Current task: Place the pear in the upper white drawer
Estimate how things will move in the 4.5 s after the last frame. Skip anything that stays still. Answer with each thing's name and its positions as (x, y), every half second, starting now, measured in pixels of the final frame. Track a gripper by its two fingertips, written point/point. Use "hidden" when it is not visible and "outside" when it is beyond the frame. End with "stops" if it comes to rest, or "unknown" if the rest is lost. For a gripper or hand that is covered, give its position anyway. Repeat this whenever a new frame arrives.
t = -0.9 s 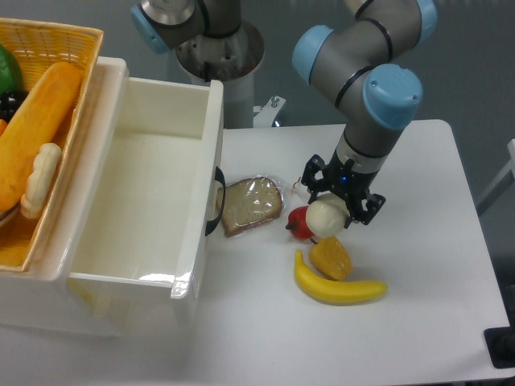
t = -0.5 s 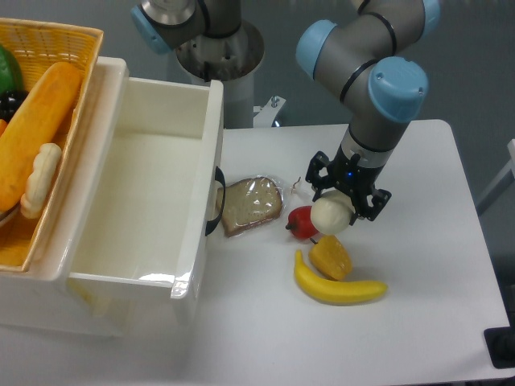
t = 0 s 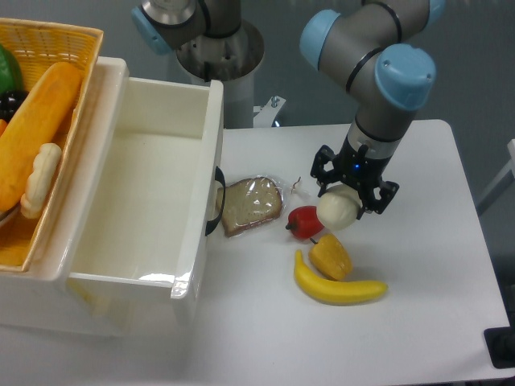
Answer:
pale cream pear: (338, 207) (342, 196) (338, 183) (313, 168) (266, 158) (219, 147) (181, 140) (176, 141) (151, 152) (124, 149)
gripper: (350, 214)/(330, 203) (352, 202)/(331, 193) (353, 189)/(330, 182) (330, 167)/(305, 161) (263, 146)/(239, 137) (223, 145)/(198, 133) (198, 147)/(168, 131) (201, 149)/(161, 127) (200, 149)/(156, 124) (206, 152)/(161, 127)

